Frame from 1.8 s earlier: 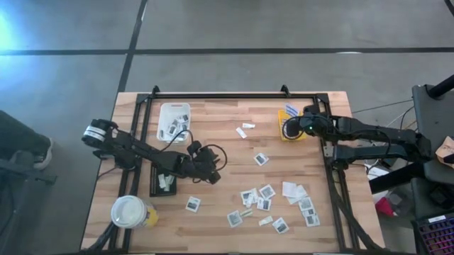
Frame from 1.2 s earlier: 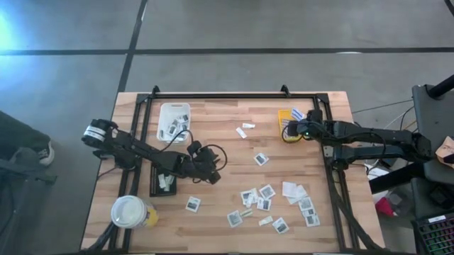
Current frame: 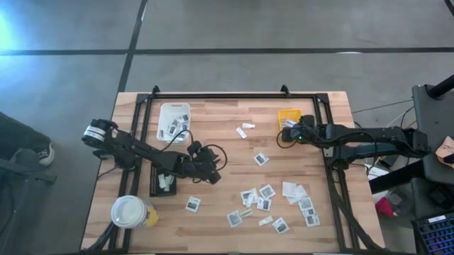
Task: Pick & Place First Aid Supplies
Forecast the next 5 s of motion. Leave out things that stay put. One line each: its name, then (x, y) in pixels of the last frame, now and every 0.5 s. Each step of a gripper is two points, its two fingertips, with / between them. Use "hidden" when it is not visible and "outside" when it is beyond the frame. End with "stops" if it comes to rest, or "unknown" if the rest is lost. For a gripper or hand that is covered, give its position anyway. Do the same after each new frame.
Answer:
robot's left gripper: (218, 156)/(220, 159) (218, 156)/(220, 159) (219, 158)/(221, 161) (219, 176)/(220, 180) (212, 201)/(212, 205) (195, 213)/(196, 216) (195, 208)/(196, 211) (196, 208)/(197, 212) (199, 206)/(199, 210) (214, 194)/(214, 198) (221, 178)/(222, 182)
robot's right gripper: (292, 131)/(293, 131) (291, 128)/(295, 128) (282, 133)/(285, 132) (277, 144)/(278, 143) (268, 155)/(269, 154) (266, 157)/(267, 155) (265, 156)/(266, 155) (265, 156)/(266, 155) (265, 156)/(266, 155) (264, 162)/(264, 160) (256, 173)/(256, 171)

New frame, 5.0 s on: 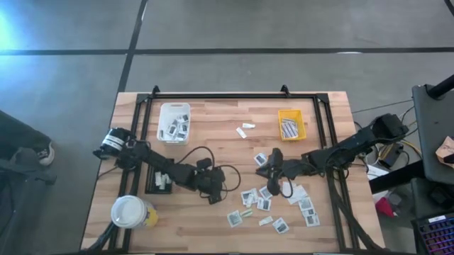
square white wipe packet: hidden (217, 181) (216, 180) (217, 181) (218, 182) (219, 182) (219, 182) (219, 183) (219, 184) (223, 183) (233, 177)
robot's left gripper: (221, 178)/(222, 182) (212, 178)/(213, 182) (211, 178)/(212, 181) (212, 180)/(213, 184) (214, 182)/(215, 186) (214, 182)/(215, 186) (215, 183)/(216, 187) (215, 184)/(216, 188) (216, 186)/(217, 190) (214, 184)/(215, 187) (216, 177)/(217, 182)
robot's right gripper: (256, 173)/(256, 171) (248, 178)/(248, 176) (241, 184)/(240, 183) (233, 185)/(232, 184) (230, 187)/(228, 186) (229, 188)/(227, 187) (229, 189)/(226, 186) (227, 188)/(224, 186) (225, 186)/(225, 186) (227, 183)/(227, 183) (234, 178)/(234, 178)

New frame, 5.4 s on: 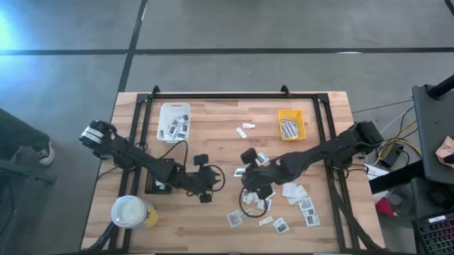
square white wipe packet: (240, 172) (239, 177) (235, 178) (232, 178) (231, 178) (231, 178) (228, 175) (219, 167) hidden hidden (182, 131)
robot's left gripper: (221, 175)/(221, 179) (226, 174)/(227, 178) (229, 177)/(229, 182) (230, 176)/(230, 180) (231, 177)/(231, 179) (231, 178)/(231, 178) (230, 178)/(230, 178) (225, 165)/(225, 165) (207, 142)/(207, 142) (183, 126)/(183, 126) (176, 128)/(176, 128)
robot's right gripper: (243, 175)/(243, 175) (244, 179)/(244, 179) (238, 180)/(238, 180) (234, 181)/(234, 181) (234, 181)/(234, 181) (234, 180)/(234, 180) (239, 179)/(238, 173) (250, 174)/(250, 168) (255, 174)/(256, 169) stops

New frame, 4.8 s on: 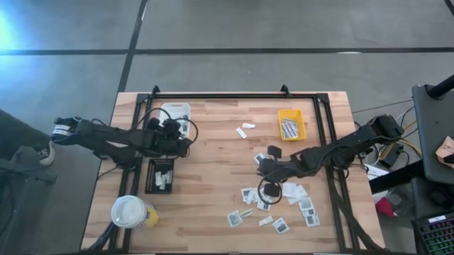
square white wipe packet: (248, 195) (248, 195) (248, 195) (248, 195) (248, 195) (248, 195) (248, 195) (249, 195) (249, 189) (248, 182) (248, 180)
small white sachet: (250, 198) (250, 198) (250, 198) (250, 198) (250, 198) (250, 198) (250, 198) (250, 198) (250, 192) (251, 186) (251, 184)
robot's left gripper: (179, 126)/(179, 126) (173, 130)/(174, 130) (173, 130)/(175, 131) (180, 127)/(182, 129) (211, 146)/(212, 149) (230, 169)/(231, 172) (246, 186)/(246, 189) (245, 190)/(245, 193) (241, 182)/(241, 184) (239, 175)/(241, 177) (239, 176)/(240, 178)
robot's right gripper: (258, 174)/(258, 171) (257, 174)/(258, 171) (257, 174)/(258, 171) (259, 180)/(259, 177) (263, 190)/(263, 188) (263, 192)/(263, 190) (260, 191)/(260, 189) (256, 190)/(256, 188) (256, 190)/(256, 187) (258, 186)/(258, 183) (262, 193)/(261, 191)

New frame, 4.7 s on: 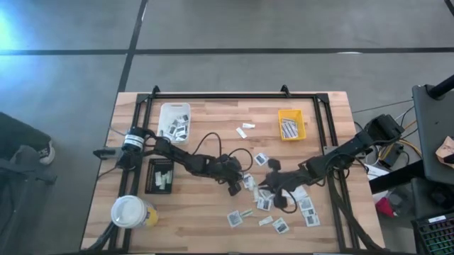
small white sachet: (251, 183) (251, 184) (251, 184) (251, 184) hidden hidden hidden (264, 179) stops
robot's right gripper: (259, 188)/(259, 186) (262, 191)/(261, 189) (252, 188)/(252, 185) (250, 186)/(250, 184) (256, 184)/(256, 182) (265, 184)/(265, 182) (263, 190)/(262, 188) (256, 190)/(255, 188) (256, 190)/(255, 188) (255, 186)/(255, 184) (255, 189)/(253, 183)

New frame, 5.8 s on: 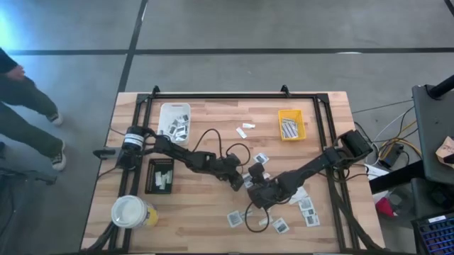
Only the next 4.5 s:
square white wipe packet: (249, 181) (249, 182) (248, 182) (248, 182) (248, 182) (248, 182) (248, 181) (249, 181) (255, 180) (260, 178)
robot's left gripper: (238, 180)/(240, 182) (238, 180)/(240, 182) (237, 180)/(238, 181) (237, 180)/(238, 181) (237, 178)/(239, 180) (238, 178)/(240, 179) (238, 180)/(240, 181) (239, 179)/(240, 181) (235, 172)/(236, 174) (235, 176)/(236, 178)
robot's right gripper: (252, 184)/(250, 180) (249, 188)/(248, 184) (253, 190)/(252, 187) (259, 195)/(258, 191) (254, 193)/(252, 188) (249, 188)/(247, 184) (248, 185)/(247, 182) (248, 183)/(248, 183) (253, 180)/(253, 180) (261, 178)/(261, 178)

